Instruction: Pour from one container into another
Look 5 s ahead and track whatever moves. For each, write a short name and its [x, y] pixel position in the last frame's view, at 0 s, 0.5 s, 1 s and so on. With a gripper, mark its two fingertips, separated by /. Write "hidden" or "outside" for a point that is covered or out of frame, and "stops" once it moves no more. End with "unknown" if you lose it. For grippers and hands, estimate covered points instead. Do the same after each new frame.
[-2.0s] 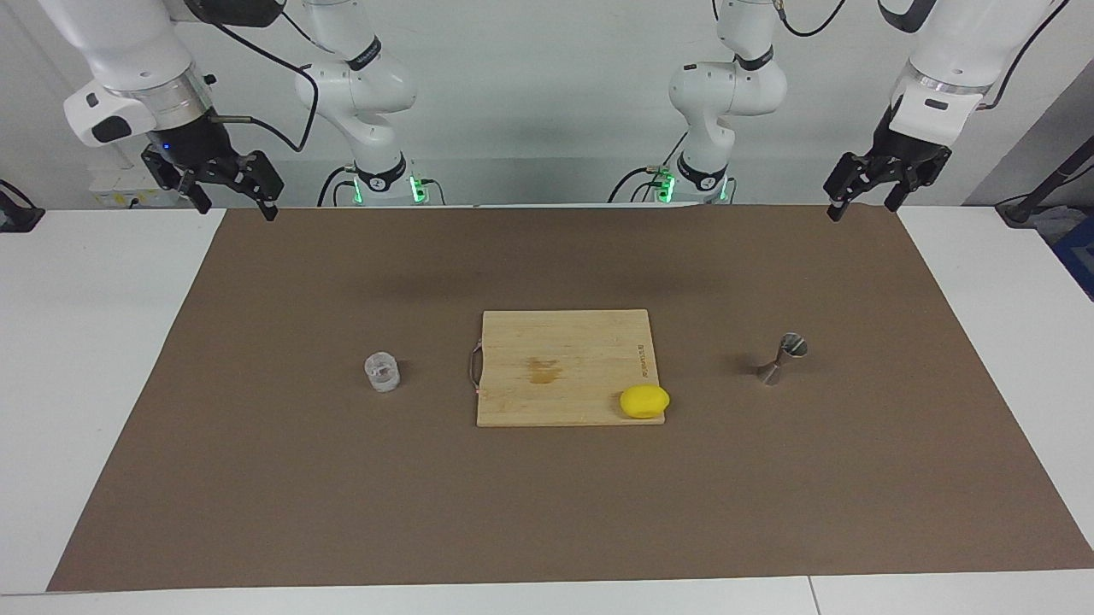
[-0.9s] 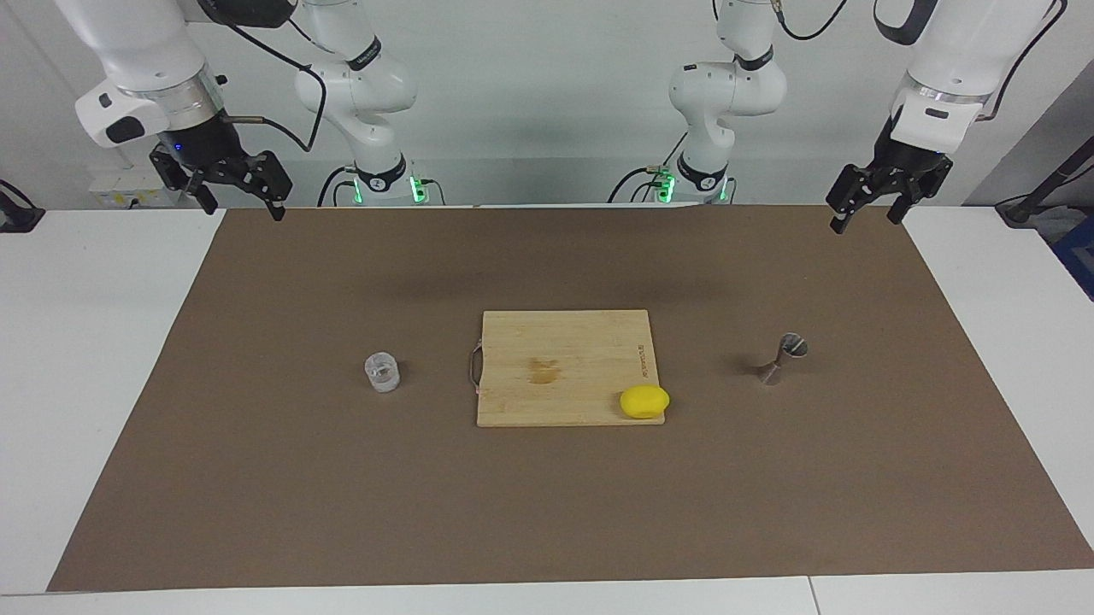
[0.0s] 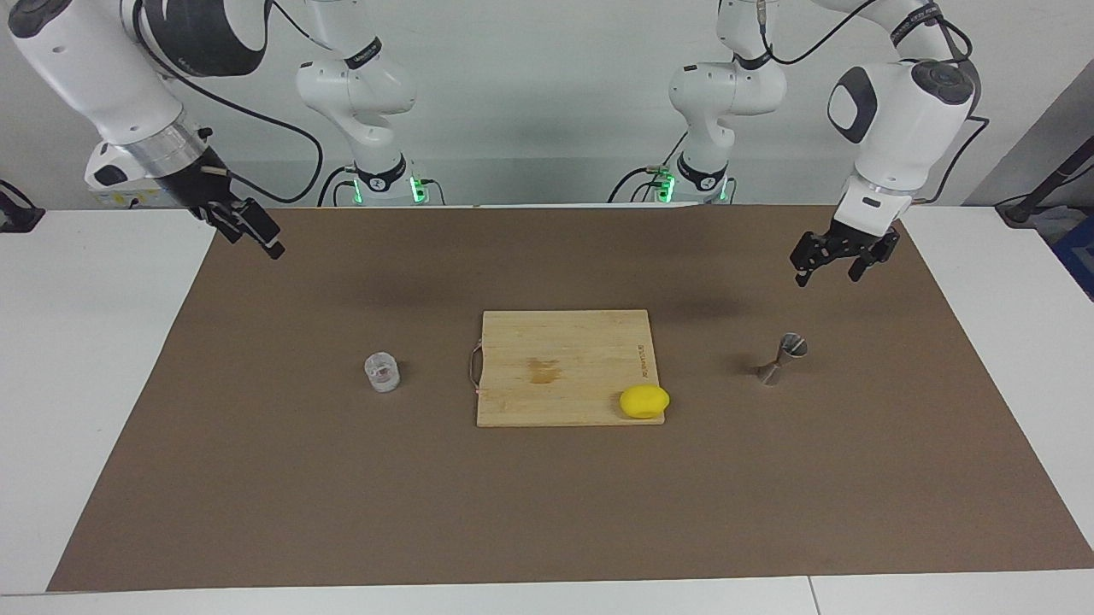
robot's left gripper: [808, 282]/[856, 276] [788, 282]/[837, 279] [786, 278]/[835, 280] [789, 288]/[829, 310] [812, 283]/[840, 323] [811, 300]/[835, 346] [827, 301]/[851, 348] [792, 312]/[811, 357] [785, 316]/[805, 360] [786, 326]/[808, 370] [783, 327]/[806, 371]
robot's right gripper: [237, 234]/[280, 248] [278, 267]/[292, 289] [306, 292]/[297, 324] [326, 314]/[311, 351] [346, 323]/[331, 363] [359, 333]/[345, 374] [369, 344]/[355, 387] [386, 349]/[373, 392] [387, 352]/[375, 394] [391, 358]/[383, 390] [394, 364]/[388, 387]

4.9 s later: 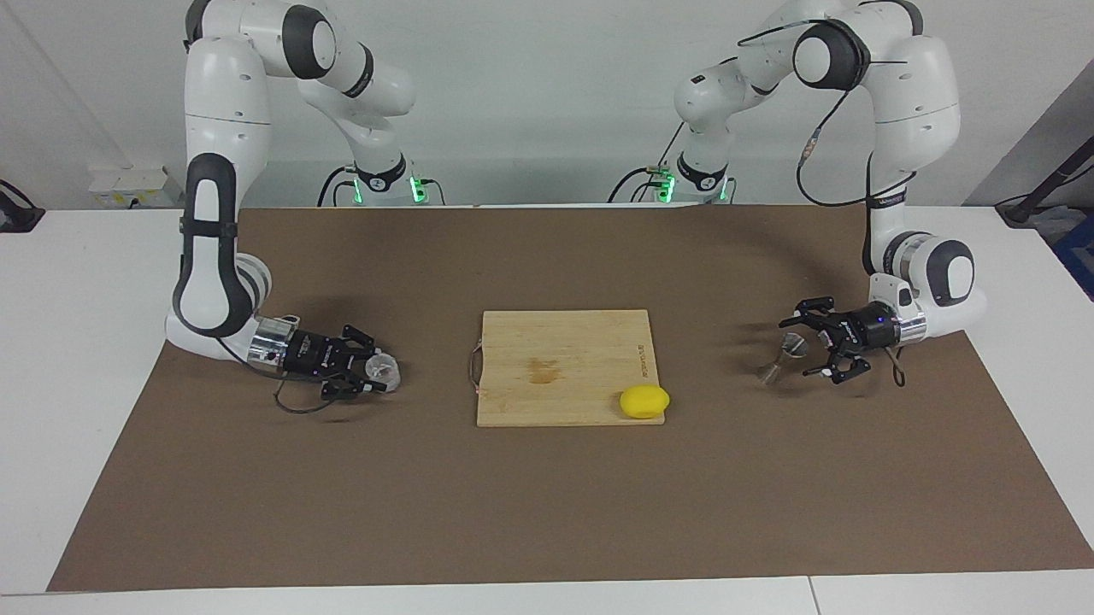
small clear cup: [383, 371] [381, 372] [378, 374] [372, 367] [366, 355] [366, 348] [369, 346] [387, 340] [411, 340] [437, 338] [455, 336]
metal jigger: [783, 359] [783, 359] [783, 360] [759, 354] [706, 341] [664, 329] [614, 329] [566, 336] [578, 346] [586, 353] [587, 354]
robot's left gripper: [783, 327]/[806, 371] [782, 333]/[799, 367] [782, 338]/[794, 362] [766, 332]/[777, 357] [715, 317]/[722, 342] [660, 301]/[666, 326] [589, 304]/[595, 331] [558, 313]/[566, 337] [570, 322]/[579, 345] [580, 328]/[590, 350] [580, 328]/[590, 350]
robot's right gripper: [394, 364]/[388, 387] [393, 365]/[387, 388] [389, 367]/[382, 390] [386, 362]/[377, 386] [380, 348]/[370, 373] [380, 340]/[370, 365] [381, 337]/[372, 362] [397, 334]/[389, 358] [422, 332]/[416, 357] [446, 332]/[441, 356] [455, 331]/[451, 355]

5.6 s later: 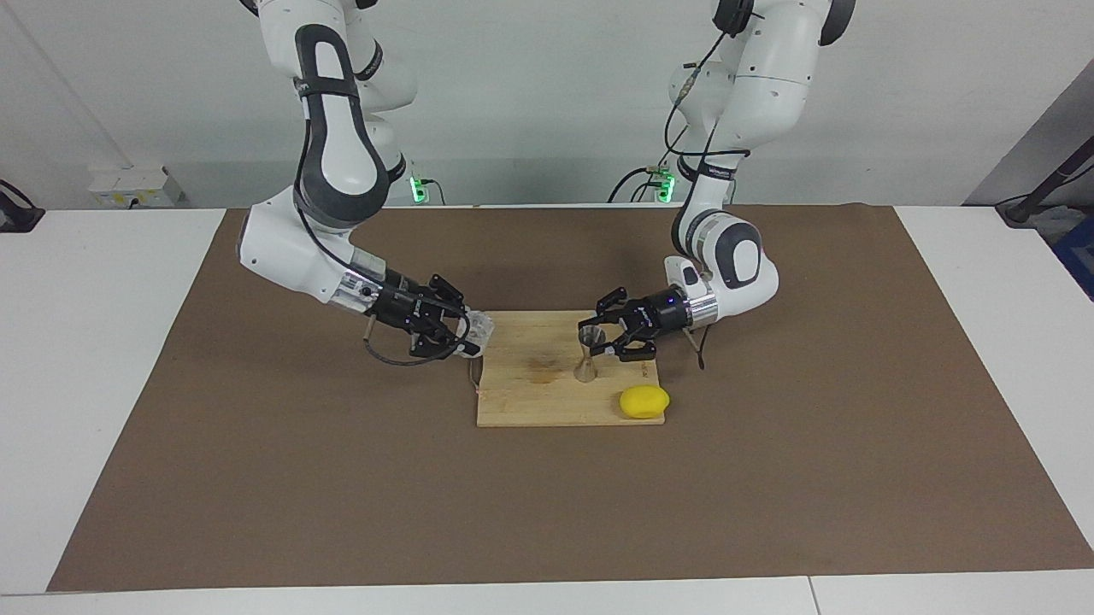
small clear cup: [475, 333] [494, 332] [509, 328] [531, 322] [544, 319] [554, 318] [563, 316] stops
robot's left gripper: [581, 330]/[592, 352] [581, 327]/[596, 358] [595, 327]/[617, 369] [628, 330]/[651, 371] [695, 320]/[719, 359] [746, 298]/[769, 335] [801, 274]/[822, 313] [846, 245]/[866, 284] [870, 237]/[885, 276] [872, 214]/[884, 252] [850, 196]/[870, 237]
robot's right gripper: [480, 326]/[477, 350] [498, 325]/[495, 349] [515, 322]/[512, 346] [535, 318]/[532, 341] [544, 317]/[541, 341] [554, 315]/[553, 338] [565, 313]/[565, 336] stops

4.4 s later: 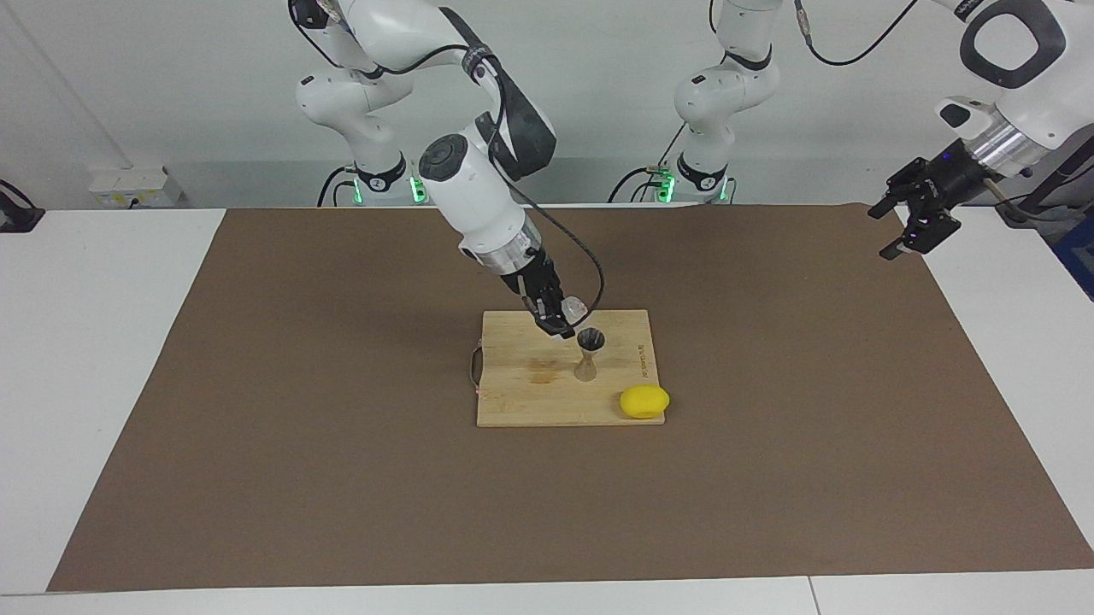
small clear cup: [573, 313] [571, 314] [572, 317] [573, 321] [574, 323] [575, 323] [577, 326] [575, 329] stops
robot's left gripper: [875, 218]/[887, 256] [853, 200]/[870, 241] [841, 178]/[882, 216] [828, 170]/[882, 198] [830, 171]/[886, 196] [831, 171]/[888, 189] [841, 179]/[898, 186] [832, 211]/[889, 213] [837, 252]/[892, 254] [834, 279]/[888, 281] [830, 286]/[882, 285]

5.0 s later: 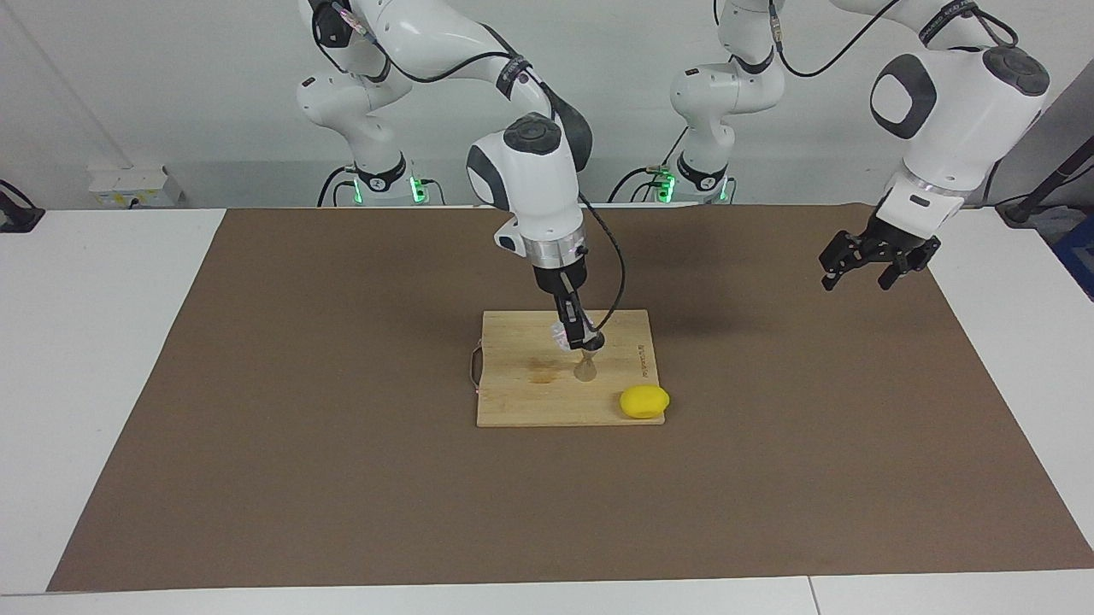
small clear cup: [571, 335] [572, 333] [573, 333] [579, 328] [577, 327] [541, 341] [466, 357] [399, 359] [381, 356] [390, 356] [392, 357]
robot's left gripper: [830, 286]/[882, 285] [834, 287]/[884, 283] [825, 286]/[876, 283] [822, 284]/[873, 281] [827, 257]/[878, 254] [837, 240]/[889, 237] stops
robot's right gripper: [571, 327]/[576, 347] [571, 327]/[577, 346] [572, 326]/[579, 345] [579, 321]/[584, 342] [571, 327]/[572, 350] [533, 340]/[527, 367] [470, 356]/[462, 384] [404, 348]/[395, 373] [380, 348]/[370, 371] [406, 350]/[400, 373] [407, 350]/[401, 371]

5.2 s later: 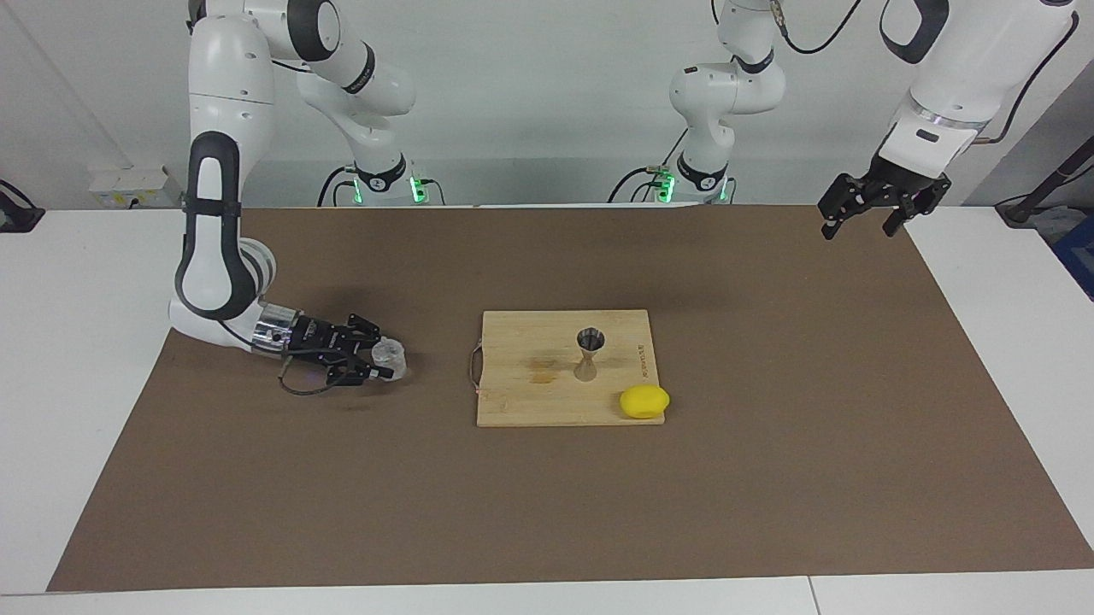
robot's right gripper: [402, 352]/[396, 373] [396, 355]/[391, 376] [399, 356]/[394, 377] [399, 354]/[392, 380] [393, 345]/[383, 383] [369, 319]/[363, 355] [339, 305]/[353, 335] [287, 300]/[316, 325] [256, 290]/[301, 307] [225, 243]/[281, 255] [211, 203]/[272, 211]

